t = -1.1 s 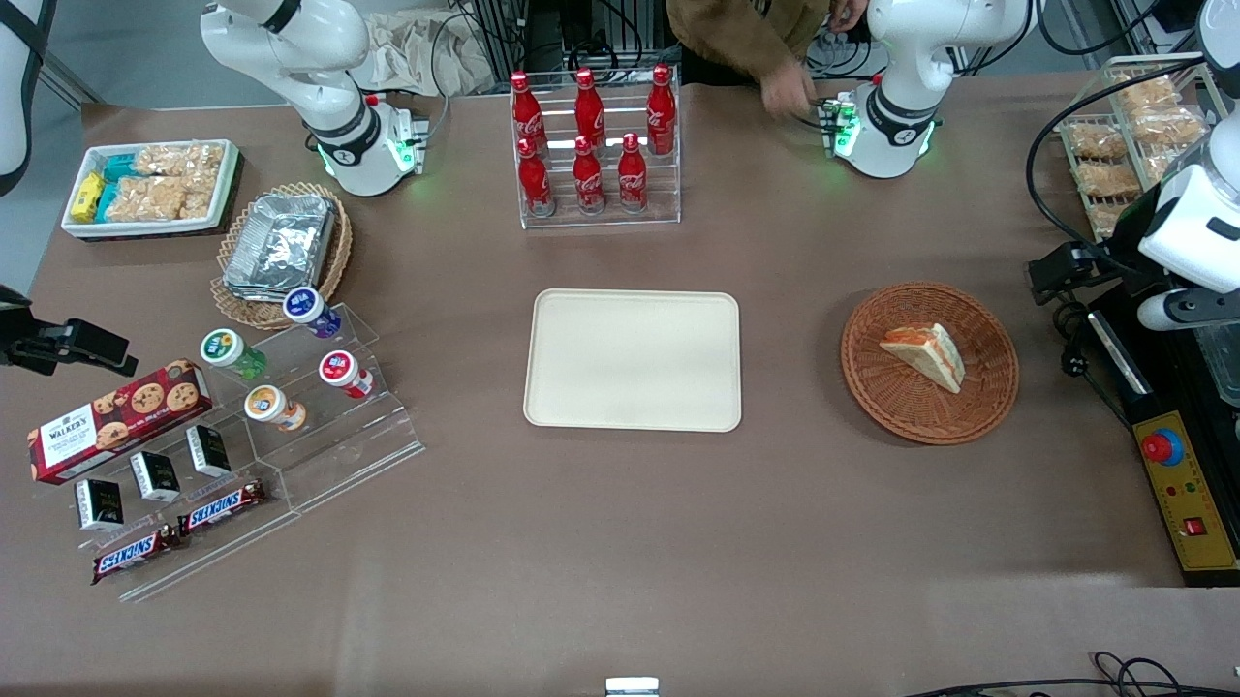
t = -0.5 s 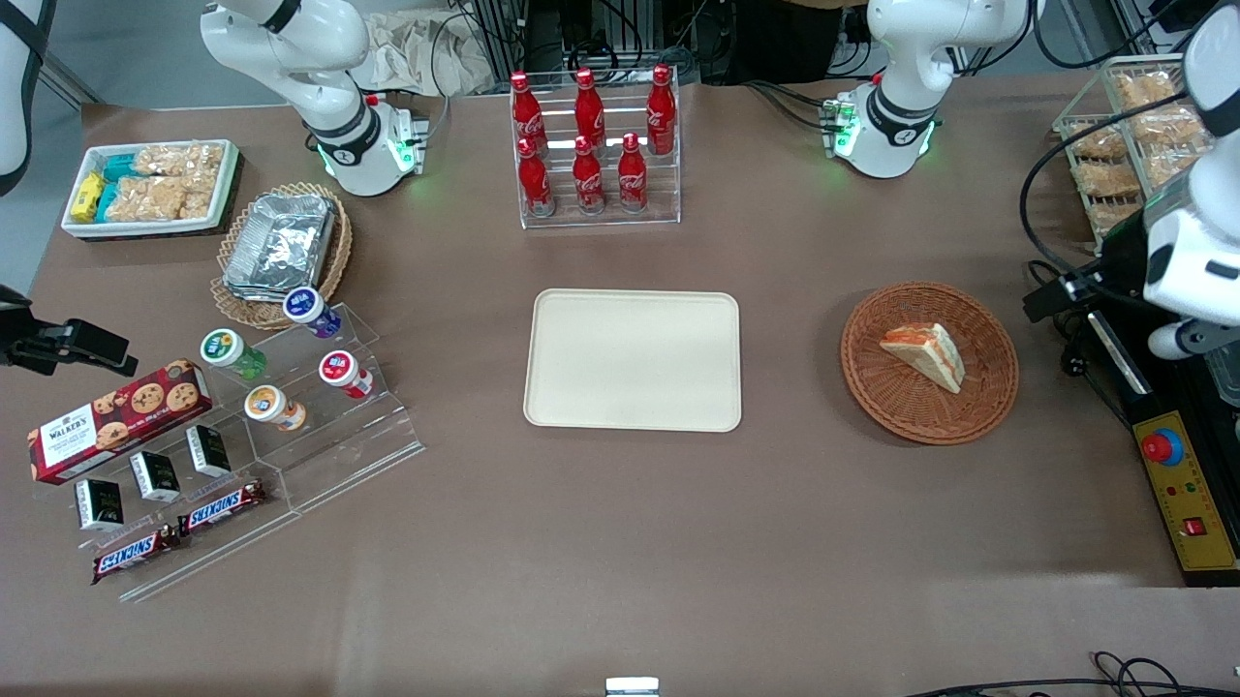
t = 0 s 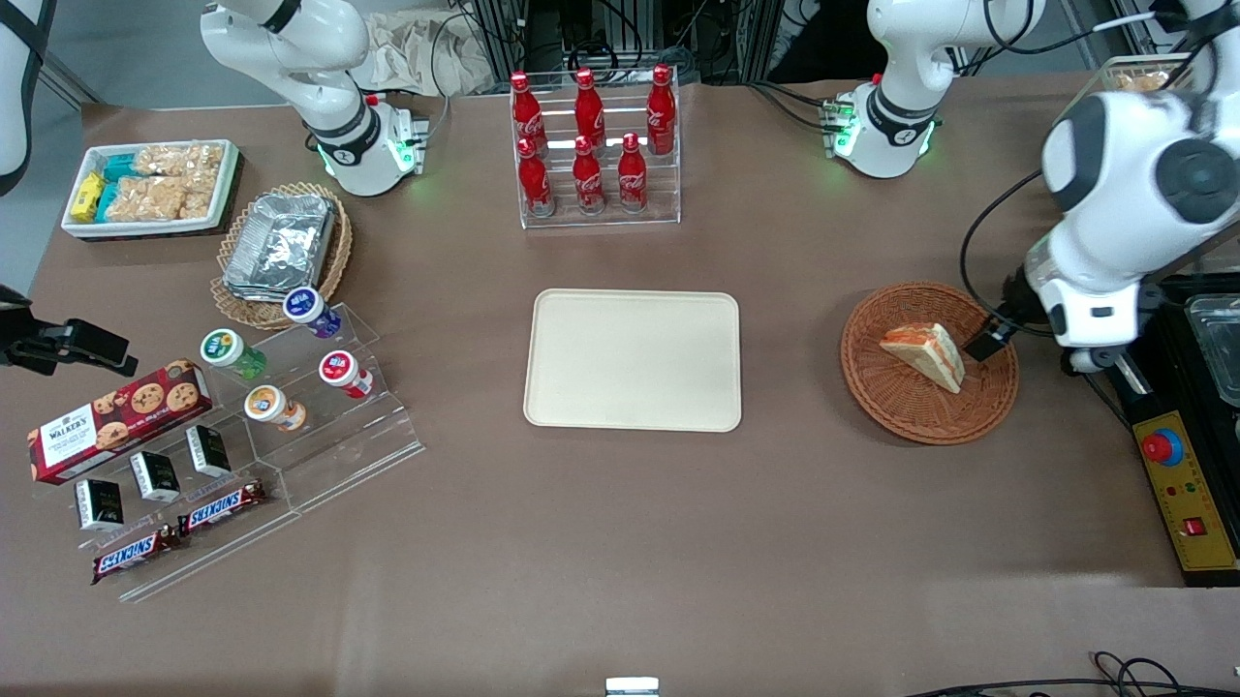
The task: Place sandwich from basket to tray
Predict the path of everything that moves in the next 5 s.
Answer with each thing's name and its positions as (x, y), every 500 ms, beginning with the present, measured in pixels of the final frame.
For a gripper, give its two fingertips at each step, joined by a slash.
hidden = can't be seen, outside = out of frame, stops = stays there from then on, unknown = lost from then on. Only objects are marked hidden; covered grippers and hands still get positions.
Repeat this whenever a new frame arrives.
wrapped triangular sandwich: (926, 354) (926, 354) (926, 354) (931, 353) (977, 340) (948, 314) (826, 315) (733, 337) (703, 354) (701, 364) (701, 364)
gripper: (972, 351)/(1008, 307) (942, 362)/(967, 317) (921, 370)/(942, 330) (922, 363)/(930, 346) (975, 340)/(983, 328) (992, 277)/(1008, 267) (815, 248)/(834, 245) (710, 305)/(726, 306) (694, 334)/(708, 334) (693, 352)/(706, 352) (682, 354)/(721, 356)

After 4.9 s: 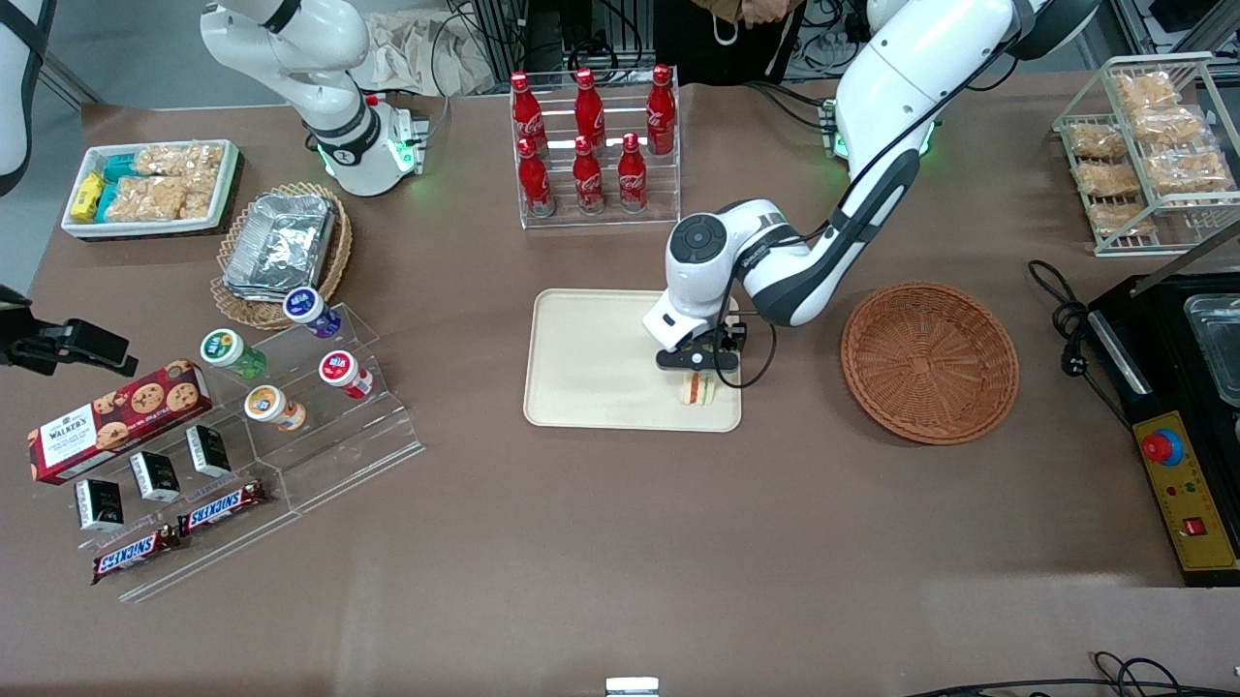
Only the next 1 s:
gripper: (683, 354)/(719, 355) (680, 370)/(732, 367) (751, 333)/(816, 317)

